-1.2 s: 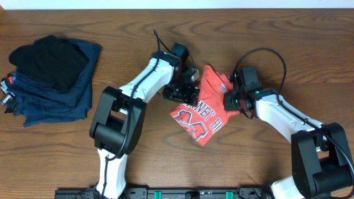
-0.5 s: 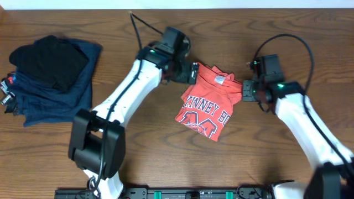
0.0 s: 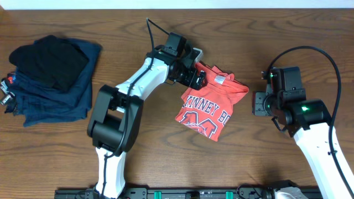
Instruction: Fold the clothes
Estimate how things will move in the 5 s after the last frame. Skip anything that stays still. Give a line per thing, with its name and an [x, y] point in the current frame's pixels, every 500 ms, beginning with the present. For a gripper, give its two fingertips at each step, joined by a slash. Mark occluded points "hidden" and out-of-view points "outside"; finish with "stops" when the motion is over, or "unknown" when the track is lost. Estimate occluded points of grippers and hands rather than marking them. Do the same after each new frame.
red printed t-shirt: [210, 101] [216, 108] [160, 88] [104, 68] [58, 52] [55, 52] stops
robot's left gripper: [188, 76]/[207, 84] [213, 93]/[214, 93] [139, 33]/[140, 33] [48, 24]/[49, 23] [13, 50]/[33, 31] [61, 42]/[83, 29] [110, 76]/[137, 74] [99, 97]/[132, 102] [92, 105]/[127, 111] stops
robot's right gripper: [253, 100]/[269, 100] [253, 102]/[270, 103] [254, 105]/[270, 105] [254, 105]/[270, 105] [254, 105]/[270, 105] [242, 78]/[271, 78] [254, 84]/[285, 86] [272, 110]/[306, 115] [272, 124]/[306, 129] [277, 115]/[311, 121] [262, 109]/[293, 109]

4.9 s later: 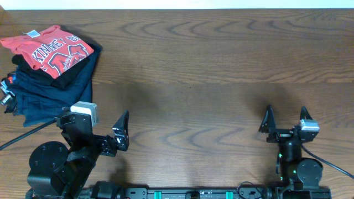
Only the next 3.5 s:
robot's left gripper: [92, 105]/[127, 111] [92, 105]/[127, 111] [92, 105]/[127, 111] [87, 118]/[120, 120] [97, 111]/[127, 112] [102, 112]/[131, 113] stops
robot's right gripper: [268, 105]/[300, 107] [260, 110]/[289, 110] stops

